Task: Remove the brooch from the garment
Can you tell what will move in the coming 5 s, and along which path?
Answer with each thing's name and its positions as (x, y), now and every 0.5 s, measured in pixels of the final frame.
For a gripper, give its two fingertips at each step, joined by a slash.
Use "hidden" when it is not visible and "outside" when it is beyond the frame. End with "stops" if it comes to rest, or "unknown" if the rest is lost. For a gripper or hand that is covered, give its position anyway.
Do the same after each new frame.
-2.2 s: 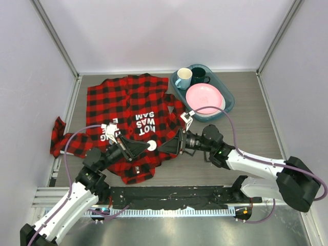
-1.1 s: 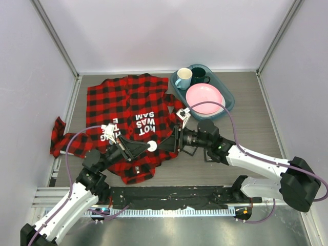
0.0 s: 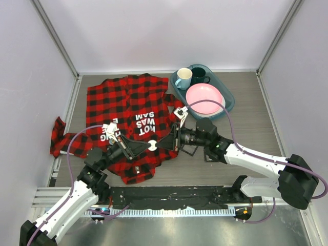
round brooch with white back: (152, 146) (153, 146) (181, 143) hidden hidden hidden hidden hidden hidden hidden hidden
robot's left gripper: (150, 144)/(150, 144) (150, 144)/(150, 145) (138, 143)/(144, 144) (139, 145)/(144, 145) (138, 145)/(144, 146) stops
robot's right gripper: (156, 144)/(156, 144) (156, 144)/(156, 144) (182, 142)/(183, 142) (203, 150)/(204, 150) (214, 153)/(214, 153) (217, 151)/(217, 151) stops

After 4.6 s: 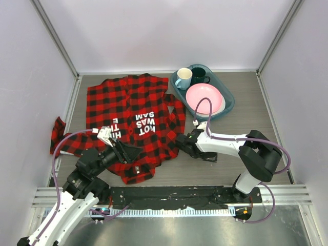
robot's left gripper: (136, 146)/(142, 148) (135, 146)/(142, 147) (135, 146)/(142, 147) (135, 146)/(142, 147) (135, 146)/(142, 148) (134, 145)/(140, 147) (132, 142)/(143, 141) (117, 142)/(133, 136) (104, 133)/(112, 127) (113, 135)/(113, 134) (110, 139)/(110, 139)
robot's right gripper: (216, 152)/(218, 151) (217, 152)/(217, 152) (217, 151)/(217, 151) (217, 152)/(218, 151) (214, 152)/(218, 151) (206, 148)/(213, 147) (166, 128)/(174, 127) (139, 115)/(146, 113) (124, 123)/(127, 122) (117, 135)/(119, 134) (115, 137)/(118, 135)

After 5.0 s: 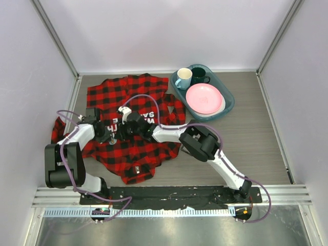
robot's left gripper: (109, 139)/(109, 139) (109, 139)/(109, 139) (107, 138)/(111, 134) (105, 141)/(110, 134) (108, 143)/(112, 138) (110, 139)/(110, 138) (110, 141)/(110, 140) (108, 147)/(112, 142) (107, 146)/(112, 138) (108, 142)/(110, 139) (109, 142)/(109, 142)
robot's right gripper: (115, 138)/(118, 136) (113, 140)/(116, 138) (112, 140)/(113, 139) (111, 142)/(113, 141) (112, 143)/(113, 143) (112, 142)/(116, 140) (116, 136)/(118, 135) (115, 141)/(115, 141) stops

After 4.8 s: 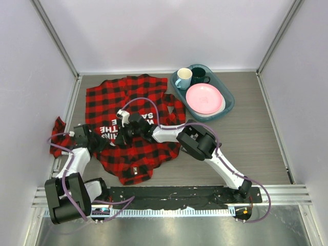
robot's left gripper: (109, 142)/(109, 141) (109, 142)/(109, 142) (107, 145)/(110, 140) (107, 144)/(109, 140) (107, 142)/(108, 140) (106, 140)/(106, 140) (108, 145)/(109, 143) (109, 146)/(109, 146) (111, 150)/(112, 147) (104, 144)/(108, 135) (105, 146)/(109, 140)

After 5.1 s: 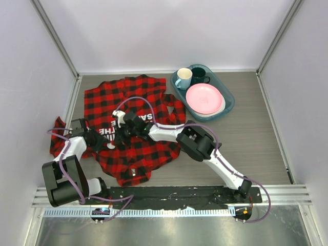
robot's left gripper: (106, 146)/(109, 142) (107, 142)/(109, 139) (107, 141)/(107, 141) (109, 144)/(109, 144) (108, 145)/(108, 145) (108, 144)/(108, 144) (106, 146)/(106, 146) (106, 148)/(106, 148) (107, 148)/(107, 148) (105, 151)/(106, 147) (107, 150)/(108, 146)
robot's right gripper: (114, 143)/(114, 143) (114, 144)/(114, 143) (113, 144)/(114, 143) (114, 144)/(115, 143) (115, 144)/(116, 142) (116, 144)/(116, 144) (119, 145)/(124, 140) (117, 156)/(119, 149) (111, 153)/(113, 147) (112, 150)/(112, 150) (113, 149)/(113, 149)

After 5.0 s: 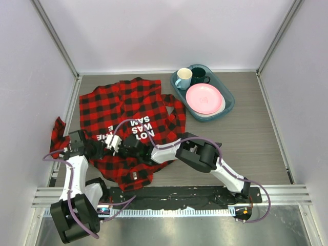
round brooch with white back: hidden hidden hidden hidden (110, 149) (109, 149) (108, 149) (109, 150) (113, 151) (117, 145) (120, 131)
robot's left gripper: (107, 150)/(108, 146) (108, 152)/(108, 148) (107, 151)/(107, 148) (108, 148)/(108, 148) (106, 148)/(106, 148) (105, 148)/(105, 148) (105, 149)/(105, 149) (108, 148)/(108, 148) (112, 147)/(112, 147) (115, 143)/(115, 143) (116, 122)/(116, 122)
robot's right gripper: (113, 150)/(113, 149) (113, 149)/(113, 149) (113, 149)/(113, 149) (116, 153)/(118, 146) (114, 128)/(117, 125) (111, 149)/(114, 146) (112, 147)/(116, 143) (114, 146)/(116, 145) (114, 145)/(115, 144) (114, 145)/(115, 144) (114, 145)/(118, 142)

